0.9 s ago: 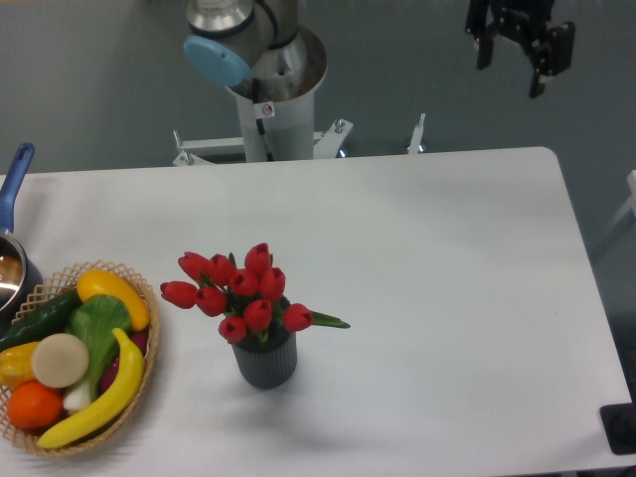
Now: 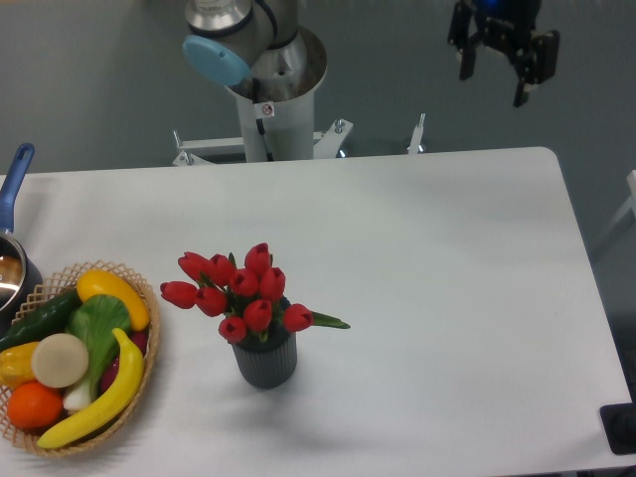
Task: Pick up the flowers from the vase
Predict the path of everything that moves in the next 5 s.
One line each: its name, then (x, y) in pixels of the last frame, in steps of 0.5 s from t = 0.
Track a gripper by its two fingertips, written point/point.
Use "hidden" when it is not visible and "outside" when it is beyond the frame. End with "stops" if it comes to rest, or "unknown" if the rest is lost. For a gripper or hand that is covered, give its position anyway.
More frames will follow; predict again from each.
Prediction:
gripper: (517, 103)/(467, 79) (487, 131)/(433, 112) (448, 181)/(391, 162) (381, 228)/(330, 198) (342, 266)/(295, 231) (298, 290)/(256, 248) (291, 319)/(251, 274) (286, 329)/(247, 282) (278, 335)/(241, 288) (264, 332)/(239, 299) (259, 326)/(244, 307)

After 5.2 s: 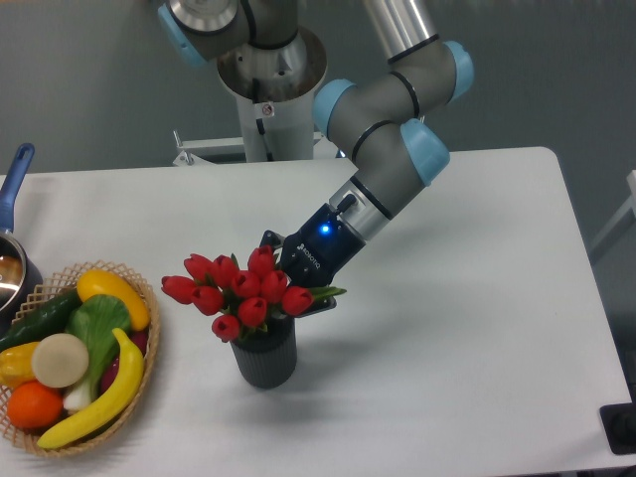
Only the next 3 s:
red tulip bouquet: (247, 295) (249, 284) (252, 267) (254, 238) (256, 202) (283, 169) (319, 149)
gripper: (260, 325)/(245, 306) (266, 319)/(251, 301) (264, 303)/(246, 284) (265, 274)/(245, 256) (260, 249)/(237, 229) (269, 217)/(240, 196) (375, 199)/(343, 182)

